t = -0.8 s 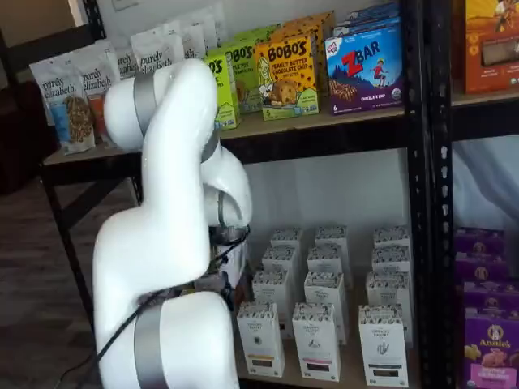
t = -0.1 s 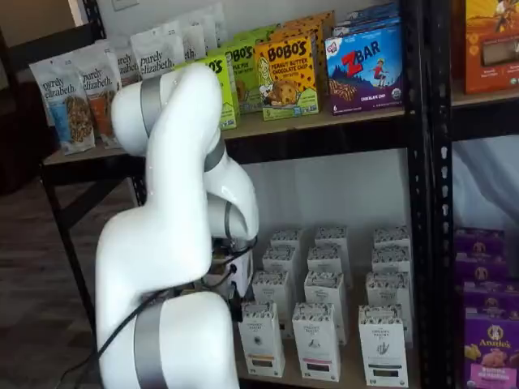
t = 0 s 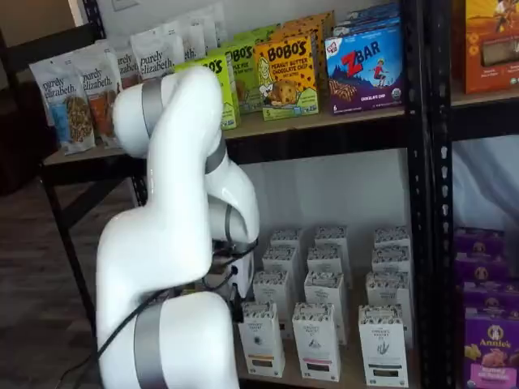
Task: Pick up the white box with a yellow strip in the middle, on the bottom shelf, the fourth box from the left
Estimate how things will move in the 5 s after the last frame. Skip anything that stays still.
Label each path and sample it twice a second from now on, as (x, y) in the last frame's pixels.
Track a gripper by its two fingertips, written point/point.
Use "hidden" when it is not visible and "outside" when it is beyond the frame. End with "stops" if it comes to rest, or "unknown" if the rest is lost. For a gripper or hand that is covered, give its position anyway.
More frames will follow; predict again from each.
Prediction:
gripper: (239, 313)/(248, 289) (245, 312)/(253, 287) (247, 309)/(255, 285) (250, 309)/(258, 285) (251, 310)/(259, 286) (254, 311)/(261, 287) (258, 314)/(265, 290) (260, 318)/(266, 294) (259, 323)/(265, 300) (257, 323)/(262, 305) (258, 322)/(263, 304)

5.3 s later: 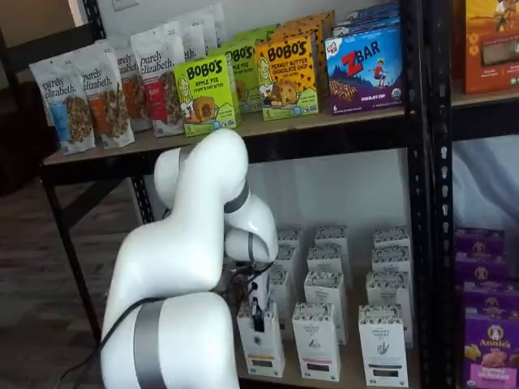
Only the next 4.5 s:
white box with yellow strip: (261, 340) (264, 338) (263, 338) (259, 345) (255, 355) (255, 360) (256, 356) (256, 343) (255, 325) (252, 313)
gripper: (260, 320)/(265, 304) (263, 316)/(266, 304) (263, 316)/(266, 304) (258, 323)/(261, 311) (253, 334)/(257, 321) (253, 335)/(257, 321) (252, 330)/(256, 316) (252, 317)/(257, 304) (250, 298)/(255, 284) (245, 282)/(250, 269)

